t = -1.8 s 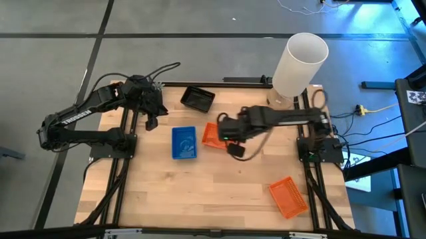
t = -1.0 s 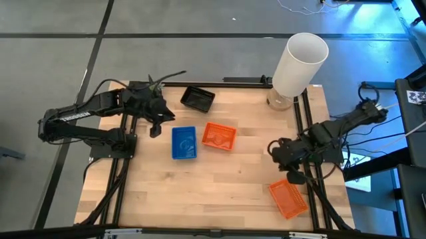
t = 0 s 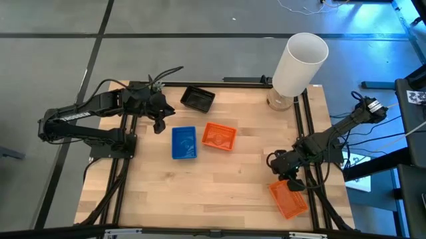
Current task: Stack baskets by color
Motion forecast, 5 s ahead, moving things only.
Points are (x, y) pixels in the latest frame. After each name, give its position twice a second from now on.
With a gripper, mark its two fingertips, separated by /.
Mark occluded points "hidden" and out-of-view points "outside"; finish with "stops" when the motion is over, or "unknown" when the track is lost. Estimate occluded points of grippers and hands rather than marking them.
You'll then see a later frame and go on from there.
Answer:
orange plastic basket: (288, 198) (288, 198) (292, 202) (295, 202) (296, 203) (293, 203) (272, 190) (245, 157) (230, 132) stops
robot's left gripper: (175, 110)/(176, 112) (175, 108)/(176, 110) (175, 108)/(175, 110) (175, 108)/(175, 110) (175, 108)/(175, 110) (175, 108)/(175, 110) (176, 113)/(176, 115) (176, 119)/(176, 122) (176, 118)/(176, 120) (175, 113)/(176, 116) (175, 113)/(176, 116)
robot's right gripper: (280, 181)/(279, 180) (279, 181)/(278, 178) (278, 186)/(276, 182) (279, 190)/(277, 187) (281, 190)/(279, 187) (282, 191)/(280, 188) (271, 185)/(271, 185) (240, 134)/(240, 134) (218, 115)/(218, 115) (224, 123)/(224, 123) (220, 117)/(220, 117)

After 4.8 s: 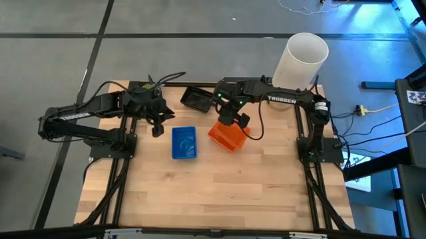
robot's left gripper: (175, 113)/(175, 116) (175, 113)/(176, 116) (175, 113)/(176, 116) (175, 114)/(175, 116) (174, 118)/(174, 120) (155, 115)/(155, 115) (144, 114)/(144, 114) (139, 111)/(139, 111) (139, 109)/(139, 109) (151, 113)/(151, 113) (165, 122)/(165, 122)
robot's right gripper: (221, 120)/(221, 120) (221, 122)/(221, 122) (220, 125)/(218, 123) (219, 120)/(217, 117) (225, 109)/(225, 109) (248, 109)/(248, 109) (276, 107)/(276, 107) (293, 114)/(293, 114) (306, 120)/(306, 120) (298, 120)/(298, 120) (282, 126)/(282, 126)

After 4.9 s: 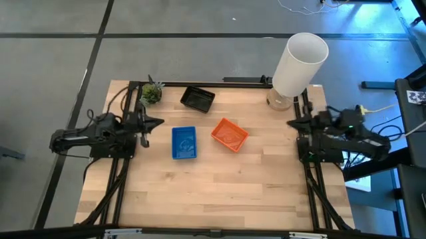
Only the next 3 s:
robot's left gripper: (163, 120)/(163, 120) (168, 125)/(168, 125) stops
robot's right gripper: (287, 123)/(287, 123) (270, 135)/(270, 135) (268, 137)/(268, 136) stops

